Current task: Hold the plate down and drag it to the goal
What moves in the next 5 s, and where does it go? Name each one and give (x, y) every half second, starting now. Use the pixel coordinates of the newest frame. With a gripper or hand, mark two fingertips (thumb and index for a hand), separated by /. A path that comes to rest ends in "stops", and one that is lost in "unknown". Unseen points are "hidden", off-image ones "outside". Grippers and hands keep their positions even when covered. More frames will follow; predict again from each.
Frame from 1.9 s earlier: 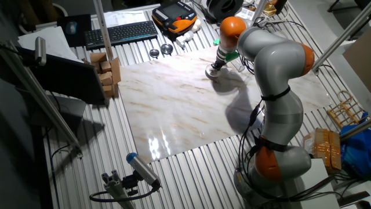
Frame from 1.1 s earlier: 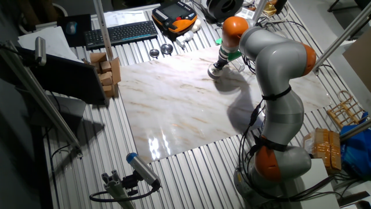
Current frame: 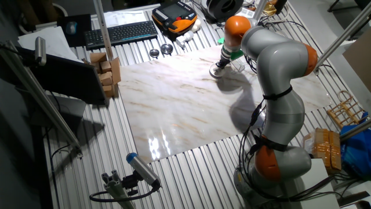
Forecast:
gripper: (220, 68)/(220, 68) (222, 68)/(222, 68) (223, 68)/(223, 68) (225, 67)/(225, 67) (225, 67)/(225, 67) (224, 66)/(224, 66) (219, 66)/(219, 66) (212, 72)/(212, 72) (209, 74)/(209, 74) (211, 74)/(211, 74) (213, 74)/(213, 74)

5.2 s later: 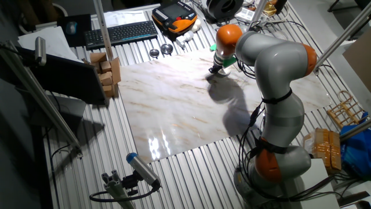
small white plate: (223, 69) (225, 68) (227, 67) (229, 66) (231, 66) stops
gripper: (214, 73)/(214, 73) (216, 72)/(216, 72) (217, 71)/(217, 71) (219, 70)/(219, 70) (221, 69)/(221, 69) (222, 69)/(222, 69) (223, 68)/(223, 68) (223, 68)/(223, 68) (223, 68)/(223, 68) (223, 67)/(223, 67) (219, 68)/(219, 68)

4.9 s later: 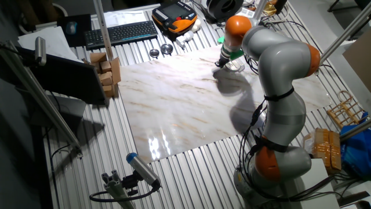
human hand: outside outside outside (127, 18)/(134, 19) (134, 23)/(140, 24) (136, 25)/(142, 26) (136, 25)/(141, 26) (135, 23)/(140, 25) (130, 18)/(136, 20) (125, 12)/(131, 15) (127, 14)/(133, 16)

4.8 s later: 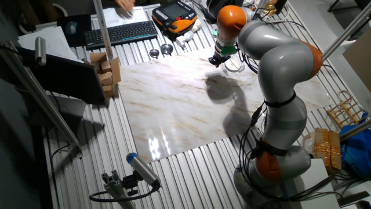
human hand: (123, 10)/(129, 13) (133, 21)/(139, 22) (135, 24)/(142, 25) stops

